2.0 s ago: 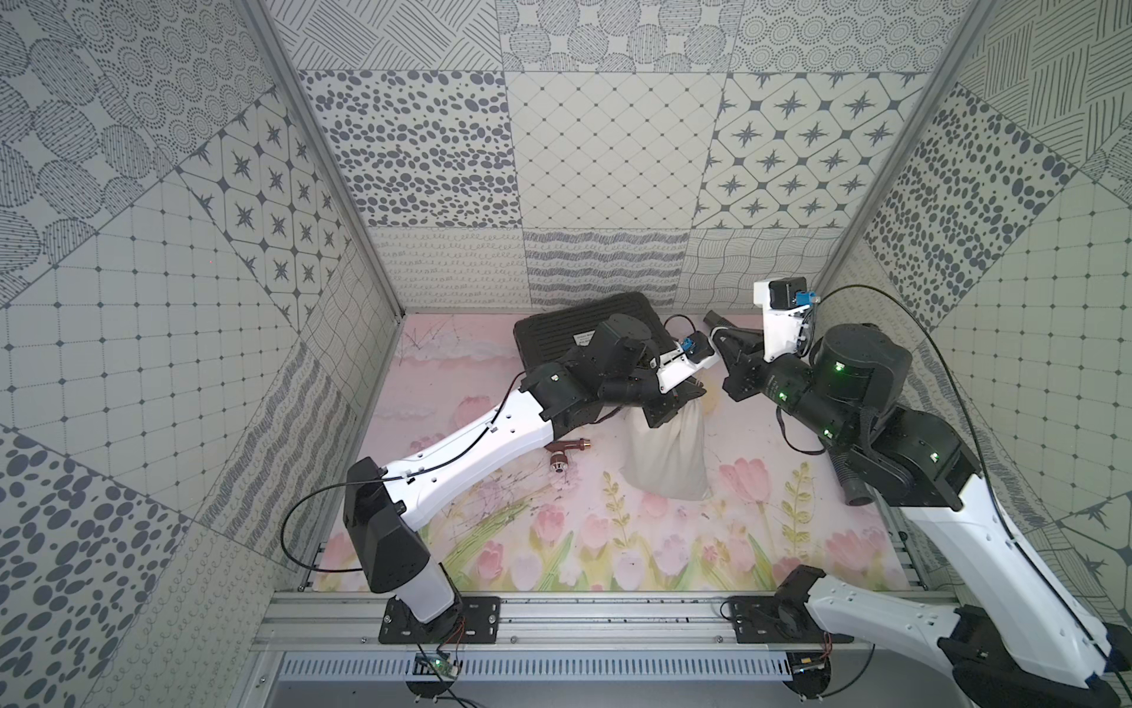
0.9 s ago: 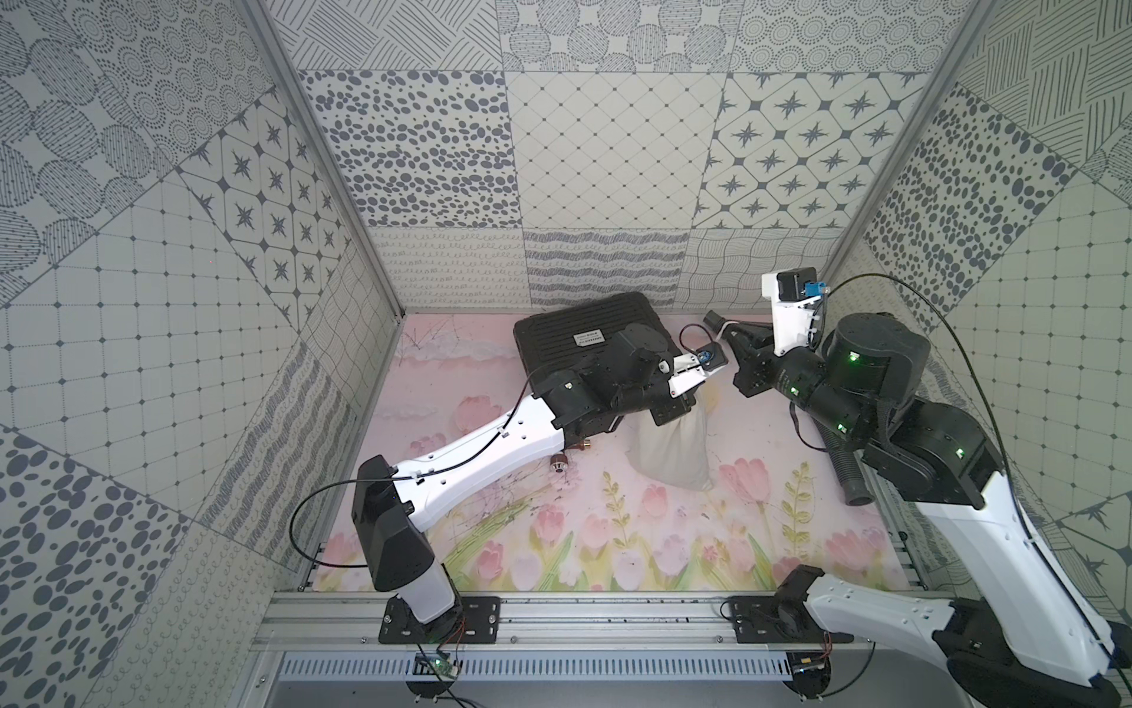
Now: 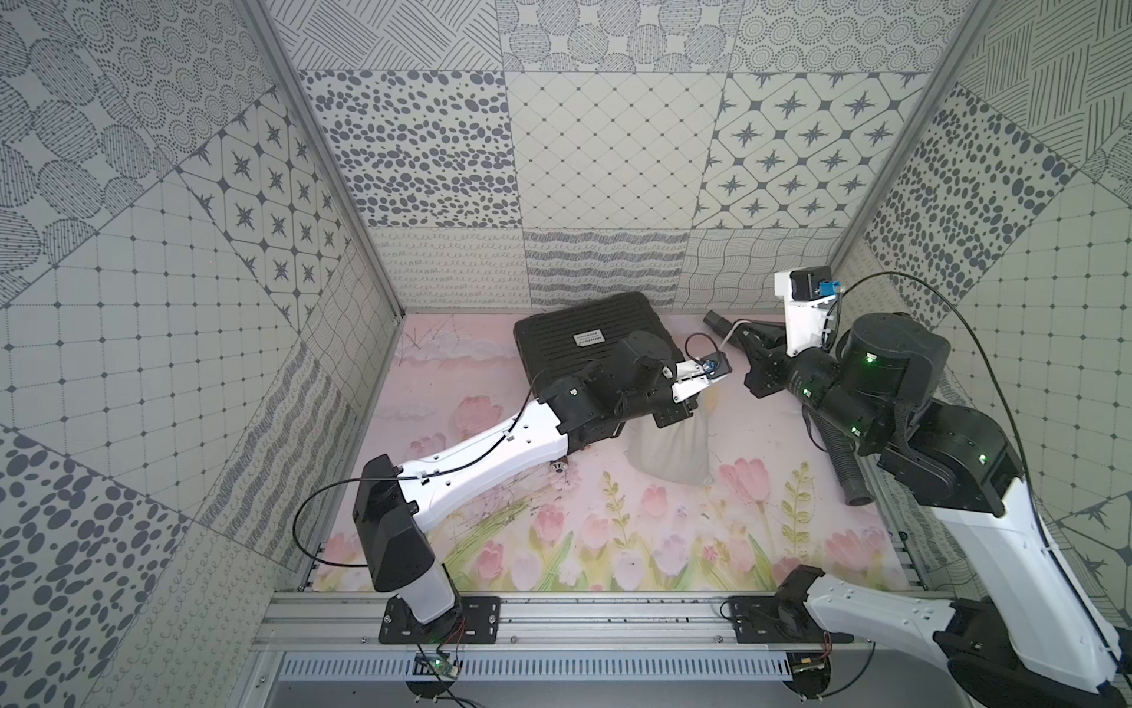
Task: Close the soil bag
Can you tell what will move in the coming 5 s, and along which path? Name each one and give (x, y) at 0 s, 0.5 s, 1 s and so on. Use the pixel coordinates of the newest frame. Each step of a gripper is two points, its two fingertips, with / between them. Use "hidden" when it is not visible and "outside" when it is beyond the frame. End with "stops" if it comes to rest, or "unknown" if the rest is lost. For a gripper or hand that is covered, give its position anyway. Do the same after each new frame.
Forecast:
robot's left gripper: (698, 378)/(700, 384) (697, 373)/(699, 379) (702, 376)/(704, 382) (698, 368)/(701, 375) (699, 377)/(701, 381) (695, 389)/(696, 394) (692, 387)/(693, 391) (687, 371)/(691, 379) (677, 377)/(677, 379) (672, 384)/(673, 386) (659, 402)/(660, 405)
robot's right gripper: (737, 324)/(738, 324) (743, 324)/(744, 323) (747, 323)/(748, 322) (751, 322)/(752, 322) (754, 320)/(755, 320) (763, 315)/(764, 315) (749, 313)/(750, 313) (747, 304)/(748, 304) (745, 298)/(745, 298) (746, 305)/(747, 305) (754, 317)/(755, 317)

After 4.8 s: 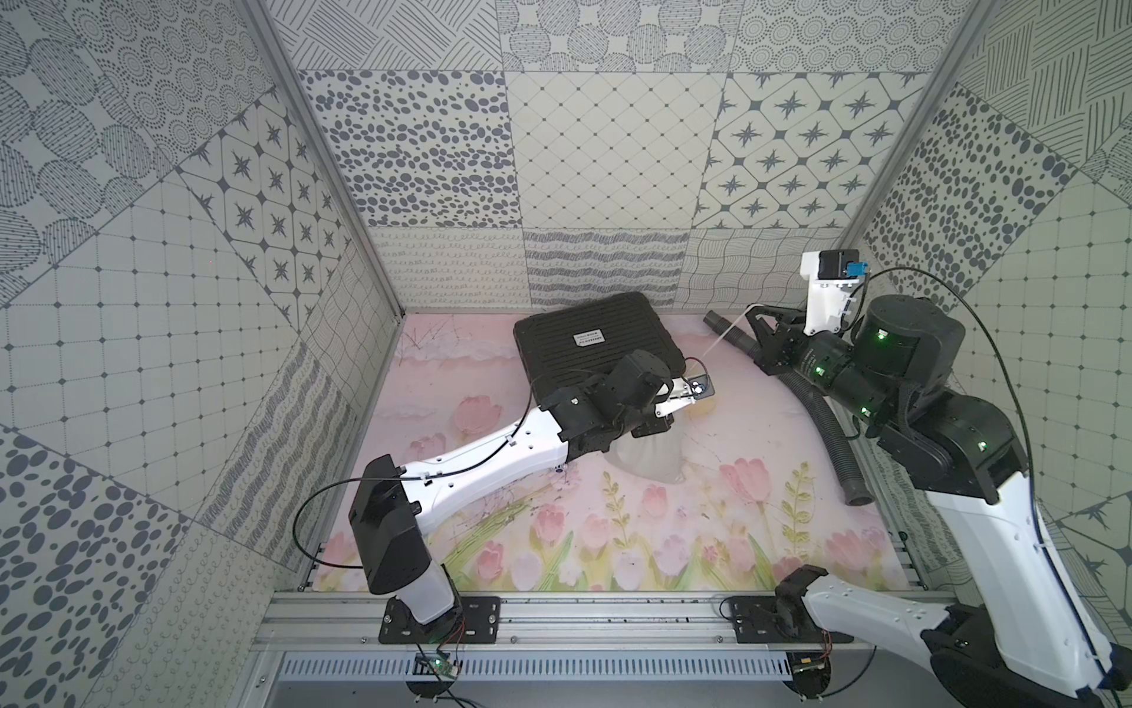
robot's left gripper: (663, 391)/(664, 393) (648, 412)/(653, 428) (600, 387)/(624, 433) (621, 395)/(644, 438) (661, 389)/(672, 412) (665, 405)/(665, 407) (660, 401)/(661, 402) (653, 398)/(654, 399) (648, 402)/(649, 403) (642, 405)/(643, 406) (637, 397)/(638, 398)
robot's right gripper: (750, 309)/(751, 309) (743, 324)/(744, 325) (742, 312)/(742, 312) (731, 317)/(732, 317) (732, 322)/(733, 322) (724, 338)/(738, 341) (717, 407)/(751, 423) (717, 411)/(752, 425) (706, 412)/(736, 415) (694, 425)/(717, 415) (689, 428)/(707, 411)

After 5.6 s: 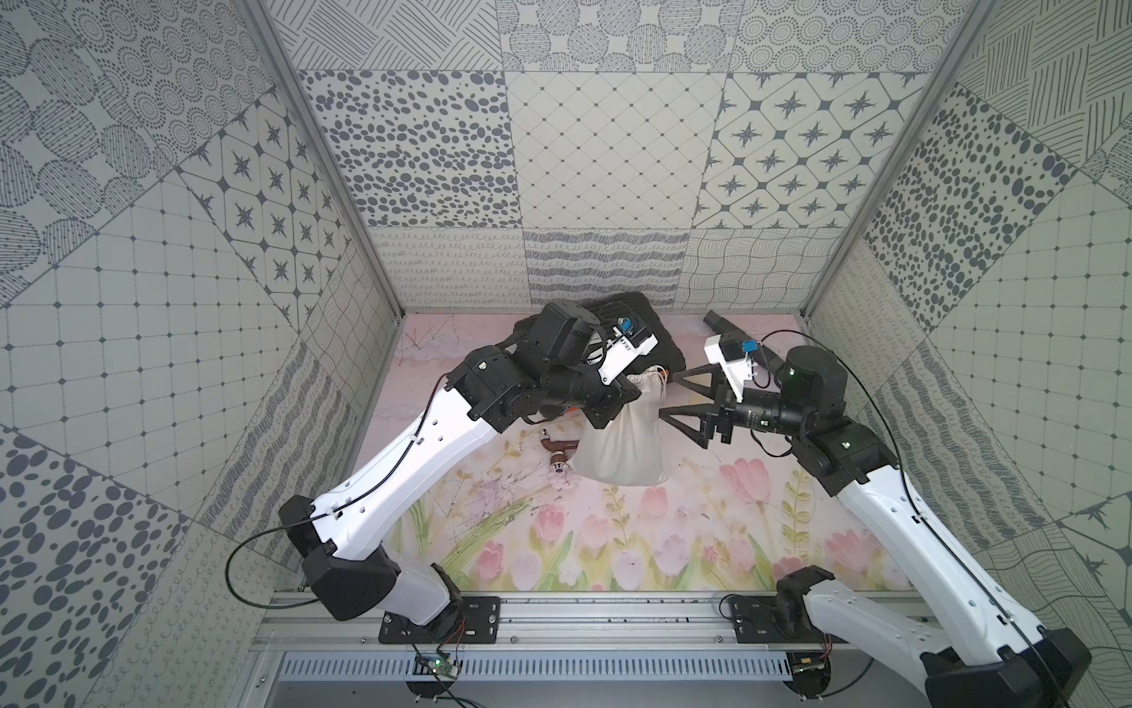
white cloth drawstring bag: (624, 432) (621, 442) (612, 441) (624, 437) (643, 391) (661, 344) (696, 332) (703, 351) (706, 356) (692, 368) (682, 366)
robot's left gripper: (637, 392)/(638, 394) (631, 396)/(632, 398) (626, 398)/(628, 401) (587, 365)/(621, 406) (522, 370)/(567, 394) (501, 386)/(548, 401) (500, 394)/(546, 407) stops
robot's right gripper: (661, 414)/(672, 381) (628, 424)/(635, 387) (622, 417)/(622, 416) (624, 404)/(625, 403) (656, 333)/(657, 333) (677, 301)/(678, 301) (709, 296)/(710, 296) (714, 321)/(715, 321) (722, 321)/(723, 321) (684, 333)/(685, 333) (632, 344)/(644, 342)

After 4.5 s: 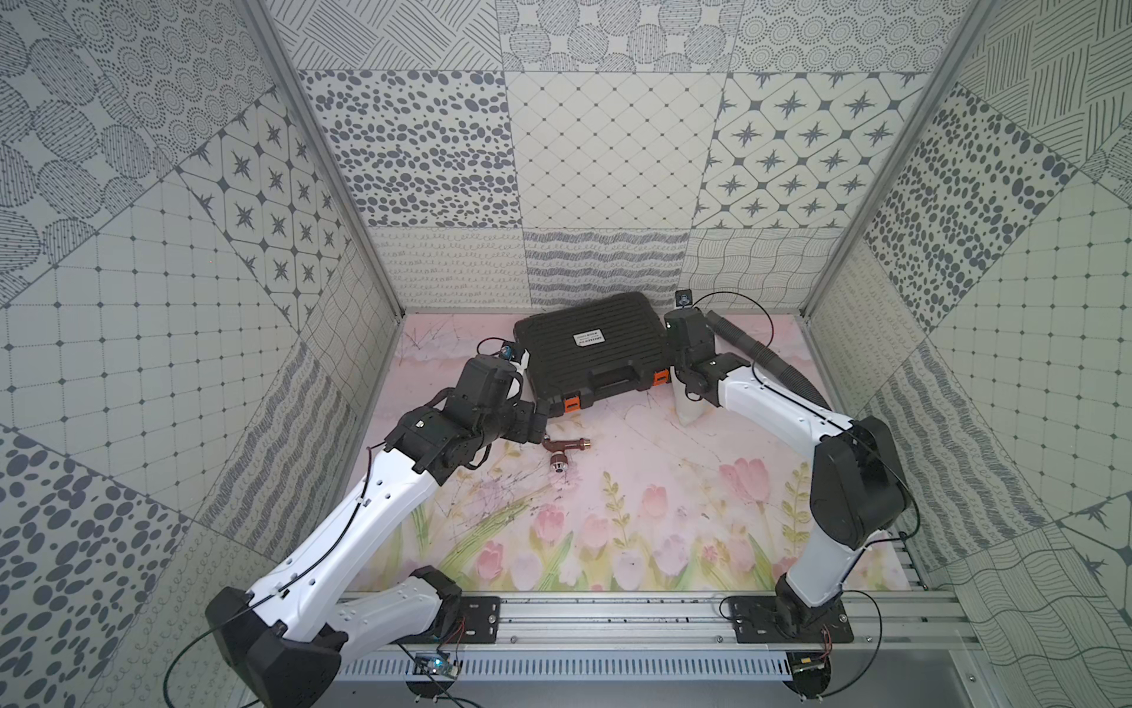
robot's left gripper: (499, 398)/(544, 409) (495, 399)/(541, 411) (494, 402)/(539, 414) (495, 402)/(541, 413) (498, 400)/(544, 408) (488, 411)/(533, 414) (471, 427)/(514, 425) (454, 435)/(494, 429) (460, 426)/(499, 422) (466, 420)/(504, 419) (470, 417)/(508, 418)
robot's right gripper: (685, 333)/(686, 333) (633, 343)/(645, 342) (609, 358)/(642, 352) (628, 343)/(656, 334) (708, 340)/(740, 338) (740, 361)/(777, 364) (741, 385)/(778, 390) (734, 396)/(769, 400) (723, 396)/(758, 397) stops

